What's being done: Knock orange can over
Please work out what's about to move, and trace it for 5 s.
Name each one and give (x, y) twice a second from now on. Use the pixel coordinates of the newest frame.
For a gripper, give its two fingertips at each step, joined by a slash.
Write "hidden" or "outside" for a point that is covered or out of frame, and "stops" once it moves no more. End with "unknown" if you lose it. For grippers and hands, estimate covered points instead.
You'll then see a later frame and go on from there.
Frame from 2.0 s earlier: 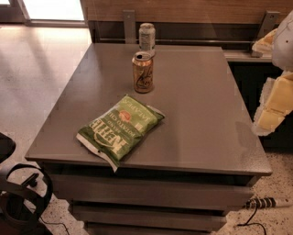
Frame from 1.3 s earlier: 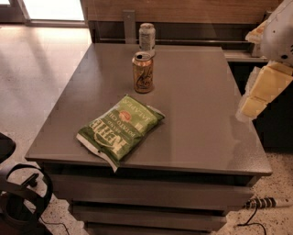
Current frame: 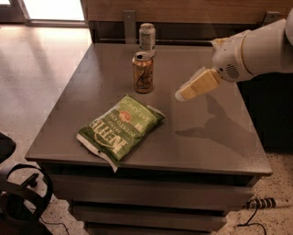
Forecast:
robot gripper: (179, 96)/(212, 42) (173, 90)/(207, 40) (167, 85)/(201, 39) (160, 80)/(193, 37) (155, 78)/(186, 39) (149, 81)/(180, 44) (145, 83)/(174, 49) (141, 82)/(171, 50) (138, 82)/(167, 50) (138, 76)/(158, 53) (138, 70)/(150, 56)

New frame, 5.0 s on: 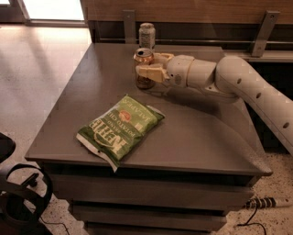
orange soda can: (144, 69) (143, 69) (143, 68) (146, 65) (150, 64) (155, 64) (160, 66) (164, 73) (164, 78) (154, 78) (151, 78)
robot gripper: (138, 70)/(150, 56) (136, 70)/(149, 57) (136, 69)/(148, 55) (138, 66)/(150, 53) (141, 65)/(152, 52) (145, 65)/(154, 52) (148, 67)/(157, 55) (151, 75)/(159, 62) (152, 81)/(160, 68) (143, 84)/(151, 71) (139, 85)/(147, 72)

